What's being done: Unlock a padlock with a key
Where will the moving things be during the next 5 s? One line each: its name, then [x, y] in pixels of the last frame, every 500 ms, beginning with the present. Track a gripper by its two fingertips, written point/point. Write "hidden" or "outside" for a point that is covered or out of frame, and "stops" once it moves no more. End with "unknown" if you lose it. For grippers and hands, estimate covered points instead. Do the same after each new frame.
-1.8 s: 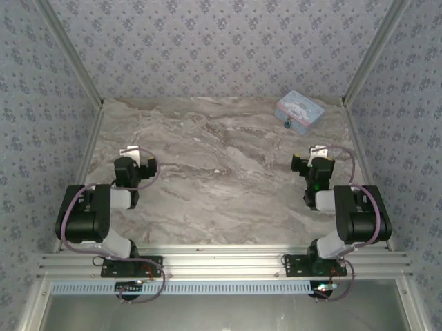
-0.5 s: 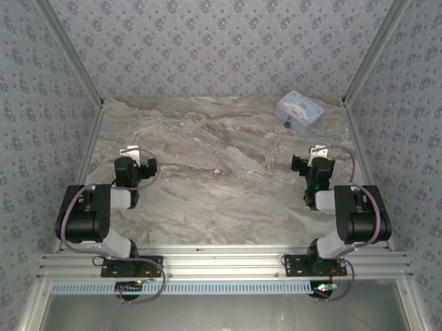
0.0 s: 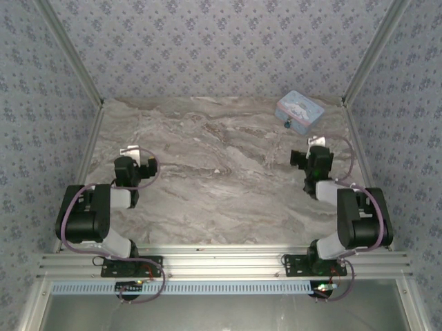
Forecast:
blue tin box: [300, 112] [300, 112] [300, 112] [297, 115] [286, 123] [262, 140] [248, 153] [244, 161] [240, 168] [240, 164] [239, 159]
small blue padlock: [287, 124] [287, 124] [287, 124] [283, 124] [271, 132] hidden hidden hidden [232, 187] [238, 181] [240, 176]
robot's left gripper: [129, 158]/[151, 157] [136, 132]/[154, 131] [195, 141]/[209, 141] [202, 144]/[215, 143] [201, 151]/[214, 150] [197, 154]/[209, 153] [181, 162]/[195, 160] [174, 173]/[188, 170] [202, 172]/[213, 169] [217, 166]/[226, 163] [220, 166]/[230, 163]
robot's right gripper: [298, 150]/[322, 152] [284, 102]/[305, 105] [279, 106]/[298, 109] [276, 109]/[292, 111] [263, 120]/[278, 121] [242, 142]/[256, 139] [219, 175]/[234, 168] [243, 190]/[262, 188] [260, 184]/[273, 190] [252, 163]/[263, 168] [247, 141]/[259, 146]

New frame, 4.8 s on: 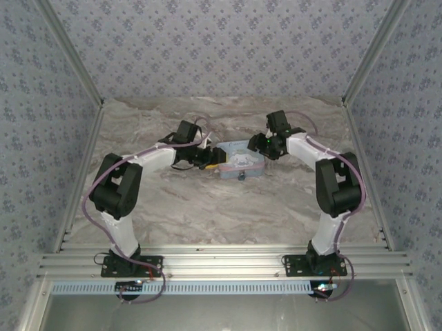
blue tin box: [240, 159] [237, 160] [233, 160] stops
small blue padlock: [242, 176] [236, 176] [231, 177] [226, 177] stops
robot's left gripper: [220, 164]/[229, 161] [207, 165]/[219, 163] [164, 156]/[177, 152] [161, 144]/[171, 140] [164, 141]/[171, 139] [165, 146]/[175, 143] [164, 140]/[172, 142] [165, 141]/[171, 143] [167, 144]/[171, 146] stops
robot's right gripper: [250, 147]/[261, 152] [245, 144]/[258, 149] [238, 162]/[254, 165] [236, 177]/[253, 178] [257, 187]/[274, 191] [258, 185]/[276, 190] [260, 184]/[278, 188] [260, 185]/[278, 189] [259, 185]/[277, 189] [258, 186]/[275, 190] [252, 191]/[270, 193]

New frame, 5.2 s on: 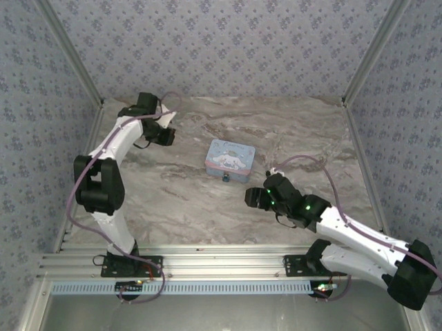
small metal key: hidden hidden [204, 175] [206, 177] [207, 178] [206, 181] [211, 185] [216, 189] [208, 196] [210, 193] [211, 189]
robot's left gripper: [173, 141]/[173, 141] [202, 165]/[202, 165] [200, 172]/[200, 172] [203, 178]/[203, 178] [204, 178]/[204, 178] [201, 183]/[201, 183] [197, 170]/[202, 171] [205, 178]/[207, 188] [209, 187]/[210, 193] [212, 192]/[212, 194] [213, 188]/[214, 189]
robot's right gripper: [248, 194]/[265, 196] [237, 195]/[253, 194] [224, 185]/[232, 181] [202, 188]/[211, 177] [199, 182]/[204, 175] [201, 183]/[201, 183] [216, 183]/[216, 183] [214, 191]/[214, 191] [207, 199]/[207, 199] [208, 200]/[208, 200] [210, 195]/[212, 190]

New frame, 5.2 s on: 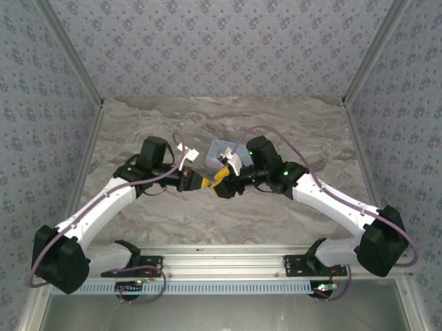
small metal key: [210, 185] [202, 168] [206, 161] [207, 161] [207, 162] [205, 161] [206, 161] [216, 176] [223, 188] [222, 190] [221, 192]
robot's left gripper: [209, 183]/[209, 183] [199, 166]/[199, 166] [204, 159]/[204, 159] [206, 161]/[206, 161] [205, 161]/[205, 161] [204, 160]/[204, 160] [203, 159]/[203, 159] [189, 163]/[194, 162] [209, 181]/[213, 193] [215, 189]/[217, 199] [217, 190]/[218, 197]
robot's right gripper: [210, 188]/[215, 178] [219, 169]/[226, 167] [210, 164]/[215, 164] [210, 160]/[214, 160] [211, 159]/[214, 160] [209, 161]/[212, 161] [210, 160]/[210, 160] [222, 157]/[222, 157] [224, 191]/[224, 191] [220, 192]/[220, 192] [219, 191]/[219, 191]

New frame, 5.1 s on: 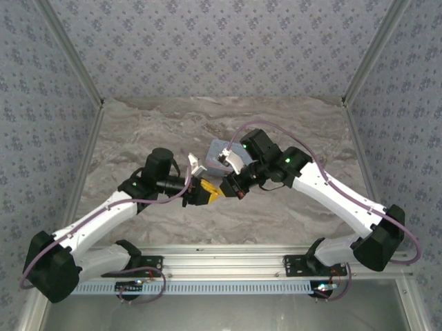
small metal key: [220, 192] [220, 185] [220, 178] [221, 178] [222, 178] [224, 179] [218, 179] [217, 179] [217, 179] hidden [233, 179]
robot's left gripper: [217, 193]/[218, 196] [218, 185]/[218, 185] [219, 179]/[219, 179] [218, 179]/[218, 179] [213, 174]/[215, 175] [192, 173]/[199, 173] [206, 175]/[211, 179] [212, 175]/[215, 178] [200, 168]/[205, 168] [214, 175]/[220, 186] [228, 169]/[233, 180]
robot's right gripper: [218, 191]/[218, 191] [233, 176]/[240, 174] [221, 172]/[225, 171] [219, 172]/[219, 172] [218, 169]/[218, 169] [220, 164]/[220, 164] [217, 172]/[217, 172] [214, 171]/[214, 171] [222, 172]/[222, 172] [234, 164]/[234, 164] [232, 169]/[232, 169]

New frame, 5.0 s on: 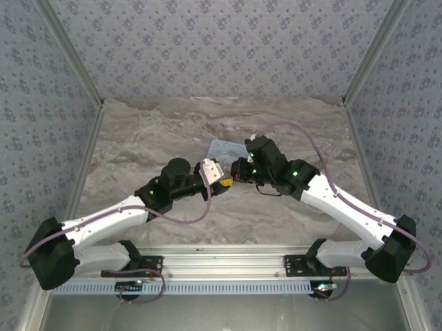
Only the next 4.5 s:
small metal key: [233, 179] [231, 177] [230, 177] [227, 179] [224, 181] [223, 183] [222, 185] [222, 184] [223, 181] [224, 175]
robot's left gripper: [228, 169]/[233, 180] [228, 169]/[232, 177] [229, 172]/[229, 173] [225, 174]/[225, 174] [224, 181]/[224, 182] [222, 186]/[222, 186] [221, 187]/[221, 187] [221, 186]/[221, 186] [217, 169]/[220, 178] [208, 168]/[212, 171]
robot's right gripper: [232, 169]/[232, 169] [233, 168]/[233, 168] [232, 167]/[232, 167] [234, 156]/[246, 157] [222, 170]/[228, 165] [220, 172]/[223, 167] [218, 173]/[219, 172] [218, 174]/[218, 174] [224, 170]/[224, 170] [224, 166]/[224, 166]

